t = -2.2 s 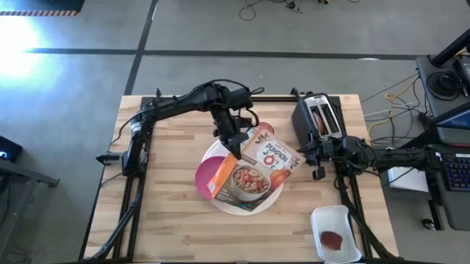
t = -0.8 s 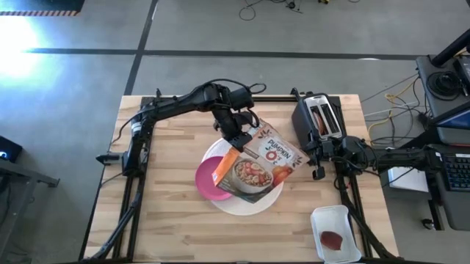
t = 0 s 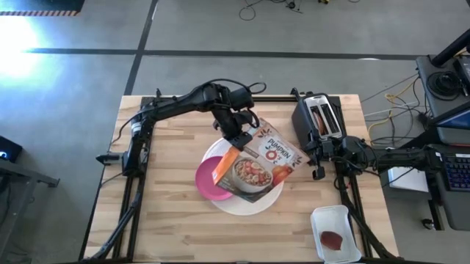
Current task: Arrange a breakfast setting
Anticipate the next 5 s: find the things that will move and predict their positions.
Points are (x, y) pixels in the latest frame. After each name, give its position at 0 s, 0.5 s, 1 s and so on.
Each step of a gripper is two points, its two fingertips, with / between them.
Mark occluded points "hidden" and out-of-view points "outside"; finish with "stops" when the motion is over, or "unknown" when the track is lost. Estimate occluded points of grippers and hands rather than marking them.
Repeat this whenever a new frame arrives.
Pumpkin O's cereal box: (260, 160) (261, 158) (261, 157) (252, 151) (236, 144) (223, 143) (208, 135) (193, 126) (191, 123) (189, 120) (188, 117)
robot's left gripper: (241, 149)/(241, 149) (242, 148)/(242, 148) (242, 148)/(242, 148) (239, 140)/(239, 140) (219, 142)/(219, 142) (211, 146)/(211, 146) (199, 138)/(199, 138) (185, 126)/(185, 126) (183, 121)/(183, 121) stops

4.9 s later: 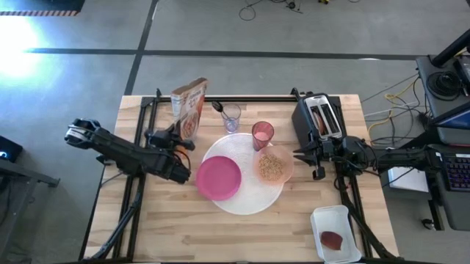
Pumpkin O's cereal box: (188, 117) (186, 116) (188, 116) (190, 117) (192, 117) (194, 118) (199, 118) (195, 116) (175, 112) (164, 110) (162, 111)
robot's left gripper: (180, 120)/(180, 120) (180, 128)/(180, 128) (186, 133)/(188, 133) (193, 137)/(200, 139) (194, 139)/(202, 141) (197, 138)/(204, 139) (201, 139)/(201, 139) (197, 138)/(197, 138) (179, 133)/(179, 133) (167, 131)/(167, 131) (173, 135)/(173, 135)

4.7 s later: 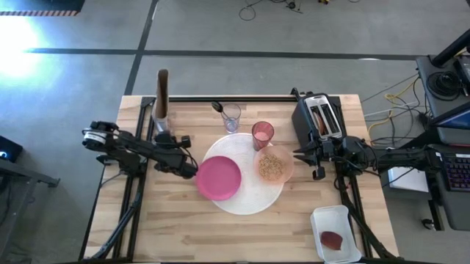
Pumpkin O's cereal box: (163, 110) (160, 111) (158, 112) (156, 113) (154, 112) (153, 112) stops
robot's left gripper: (168, 133)/(168, 133) (175, 136)/(175, 136) (168, 135)/(168, 135) (160, 137)/(162, 137) (157, 137)/(163, 136) (156, 140)/(165, 139) (157, 151)/(167, 151) (162, 144)/(172, 145) (161, 138)/(171, 139) (161, 133)/(171, 133) (178, 145)/(187, 148)

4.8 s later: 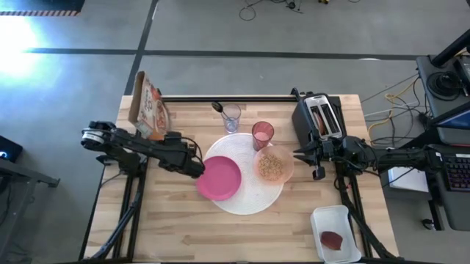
robot's left gripper: (168, 140)/(177, 141) (200, 160)/(208, 166) (215, 160)/(223, 168) (214, 152)/(220, 159) (216, 146)/(222, 153) (218, 123)/(225, 129) (225, 131)/(231, 137) (223, 152)/(229, 160) (224, 172)/(230, 181) (217, 170)/(223, 179) (217, 170)/(222, 179)
robot's right gripper: (294, 156)/(293, 153) (294, 156)/(293, 153) (294, 156)/(293, 153) (294, 156)/(293, 153) (294, 156)/(293, 153) (294, 156)/(293, 153) (294, 156)/(293, 153) (294, 156)/(293, 153) (294, 156)/(293, 153) (296, 153)/(295, 150) (303, 144)/(302, 141)

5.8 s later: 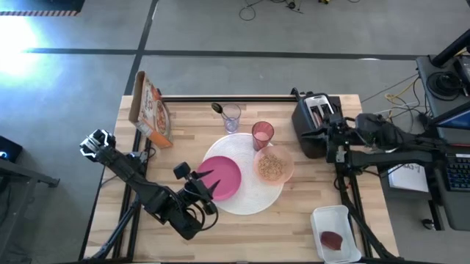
robot's right gripper: (296, 139)/(296, 136) (307, 131)/(312, 128) (308, 128)/(315, 125) (312, 122)/(320, 119) (314, 123)/(321, 120) (313, 123)/(320, 120) (312, 123)/(320, 119) (312, 120)/(319, 117) (309, 122)/(315, 120) (308, 120)/(313, 117) (307, 122)/(311, 120)

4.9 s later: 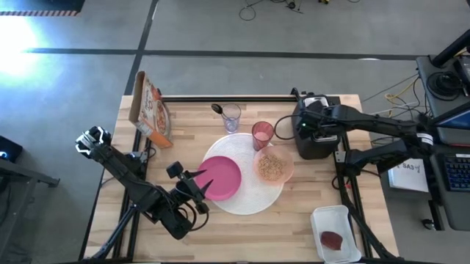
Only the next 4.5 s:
slice of bread: hidden hidden hidden (315, 122) (293, 131) (262, 150) (234, 174) (223, 178) (223, 175) (224, 173)
robot's right gripper: (307, 122)/(311, 120) (307, 122)/(310, 121) (308, 118)/(310, 118) (309, 109)/(311, 108) (299, 110)/(301, 109) (263, 142)/(263, 141) (232, 167)/(232, 166) (219, 174)/(220, 173) (217, 174)/(218, 173) (220, 173)/(222, 167)

